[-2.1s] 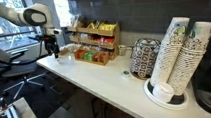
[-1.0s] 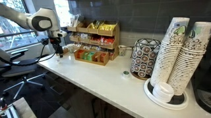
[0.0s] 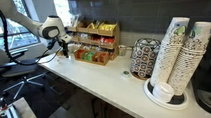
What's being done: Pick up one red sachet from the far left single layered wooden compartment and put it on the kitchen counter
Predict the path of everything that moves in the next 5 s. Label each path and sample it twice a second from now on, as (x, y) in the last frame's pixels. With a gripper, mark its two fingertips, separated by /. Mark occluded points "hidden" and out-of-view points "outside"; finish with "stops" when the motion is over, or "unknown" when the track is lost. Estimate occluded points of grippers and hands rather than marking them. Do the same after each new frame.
gripper: (68, 58)/(68, 52) (68, 58)/(68, 52) (69, 59)/(70, 53) (72, 57)/(74, 51) (74, 58)/(78, 51) (75, 57)/(78, 51) (77, 57)/(80, 52) (78, 57)/(80, 52) (78, 57)/(81, 53) (78, 57)/(81, 50) (80, 56)/(81, 52)

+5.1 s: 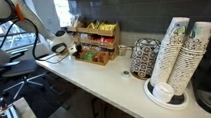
red sachet: (79, 54) (79, 54) (79, 54) (79, 54) (80, 54) (80, 53) (79, 50) (78, 48) (78, 49) (78, 52) (75, 54)
gripper: (80, 56)/(81, 53) (80, 56)/(82, 52) (81, 55)/(82, 52) (81, 54)/(82, 52) (82, 53)/(82, 53) (81, 52)/(81, 52) (80, 48)/(80, 48) (78, 45)/(78, 45) (76, 44)/(76, 43) (78, 50)/(78, 50) (74, 50)/(74, 50)

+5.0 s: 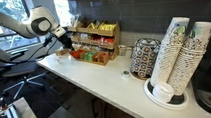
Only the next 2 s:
red sachet: (75, 54) (71, 59) (72, 64) (72, 69) (72, 69)
gripper: (74, 50)/(74, 50) (69, 55)/(69, 55) (73, 60)/(73, 60) (74, 62)/(75, 61) (74, 59)/(76, 56)

